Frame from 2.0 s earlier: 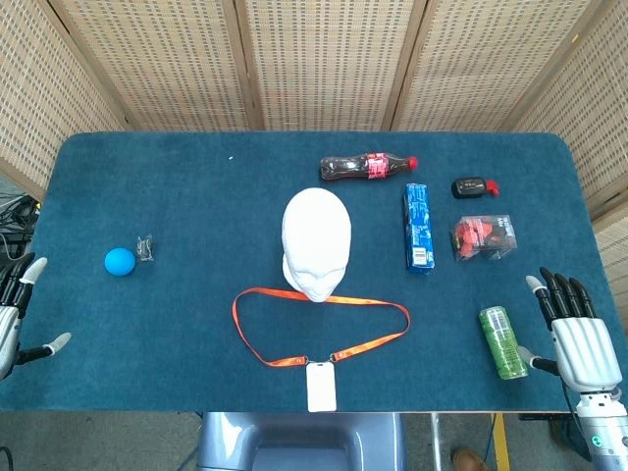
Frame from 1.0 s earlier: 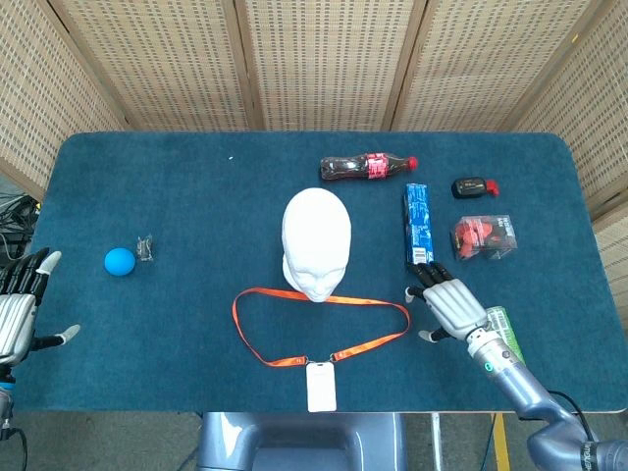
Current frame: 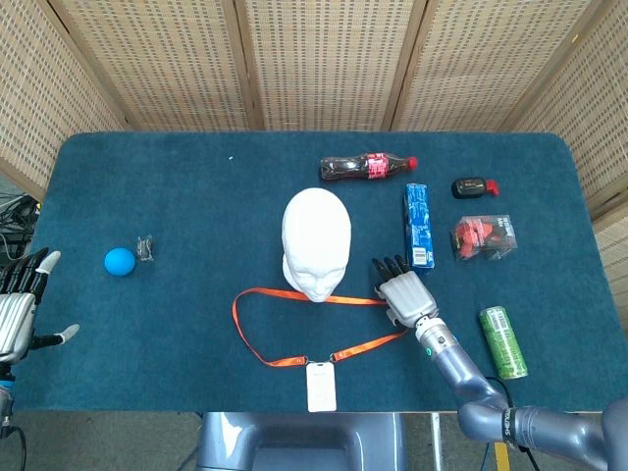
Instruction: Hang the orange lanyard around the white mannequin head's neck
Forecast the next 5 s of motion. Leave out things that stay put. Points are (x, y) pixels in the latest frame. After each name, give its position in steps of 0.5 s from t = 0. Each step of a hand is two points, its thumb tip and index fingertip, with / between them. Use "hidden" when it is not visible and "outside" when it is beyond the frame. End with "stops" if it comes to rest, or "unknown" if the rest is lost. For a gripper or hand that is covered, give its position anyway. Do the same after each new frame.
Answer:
left robot hand: (77, 327)/(59, 253) (77, 326)/(59, 252) (81, 328)/(65, 254) (160, 307)/(167, 244) (229, 300)/(242, 266) (249, 294)/(259, 276) (253, 299)/(262, 284) (256, 299)/(262, 290) (257, 296)/(260, 291) (247, 306)/(251, 301) (239, 300)/(243, 295)
right robot hand: (390, 313)/(382, 296) (391, 312)/(385, 299) (390, 311)/(383, 300) (388, 305)/(384, 297) (390, 301)/(386, 295) (398, 298)/(394, 293) (398, 299)/(395, 293) (398, 299)/(395, 293) (397, 301)/(394, 295) (390, 318)/(386, 312) (378, 319)/(374, 313)

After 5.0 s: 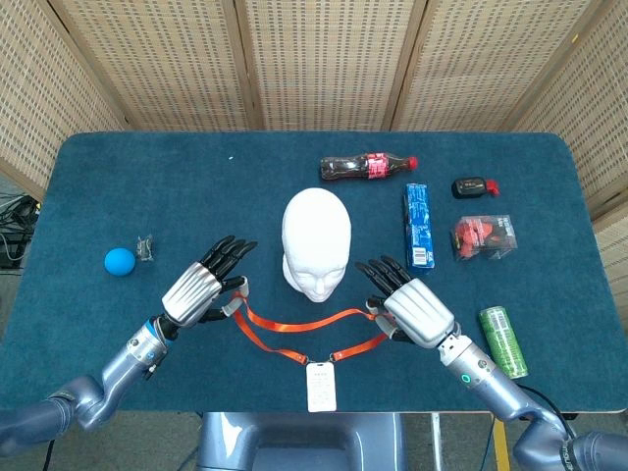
orange lanyard with white badge: (315, 353) (315, 310) (319, 273) (320, 256) (311, 260) (314, 266) (314, 266) (314, 266) (314, 266) (315, 267) (315, 272)
left robot hand: (239, 300)/(243, 295) (235, 259)/(239, 253) (235, 227)/(239, 221) (237, 214)/(236, 194) (236, 218)/(221, 141) (221, 216)/(209, 139) (164, 243)/(150, 164) (112, 285)/(97, 207) (94, 305)/(77, 228) (97, 305)/(80, 228) (98, 305)/(83, 229)
right robot hand: (378, 319)/(374, 313) (386, 278)/(382, 272) (396, 238)/(394, 230) (407, 211)/(410, 190) (404, 225)/(420, 150) (422, 231)/(437, 156) (456, 256)/(459, 196) (449, 294)/(434, 257) (397, 328)/(378, 298) (374, 331)/(357, 304) (370, 340)/(353, 315)

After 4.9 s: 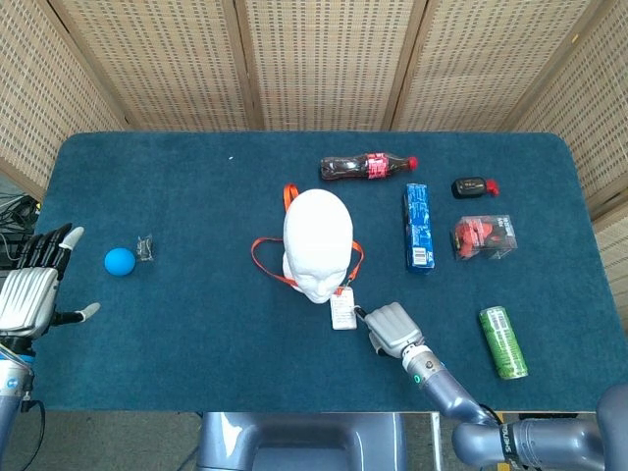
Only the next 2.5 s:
orange lanyard with white badge: (316, 269) (310, 286) (317, 323) (318, 329) stops
left robot hand: (98, 305)/(82, 229) (99, 306)/(83, 230) (99, 306)/(84, 230) (100, 308)/(85, 232) (95, 319)/(79, 243) (91, 326)/(75, 250)
right robot hand: (371, 335)/(354, 309) (368, 361)/(348, 338) (373, 394)/(350, 375) (369, 404)/(341, 383) (441, 347)/(417, 310) (485, 313)/(462, 267)

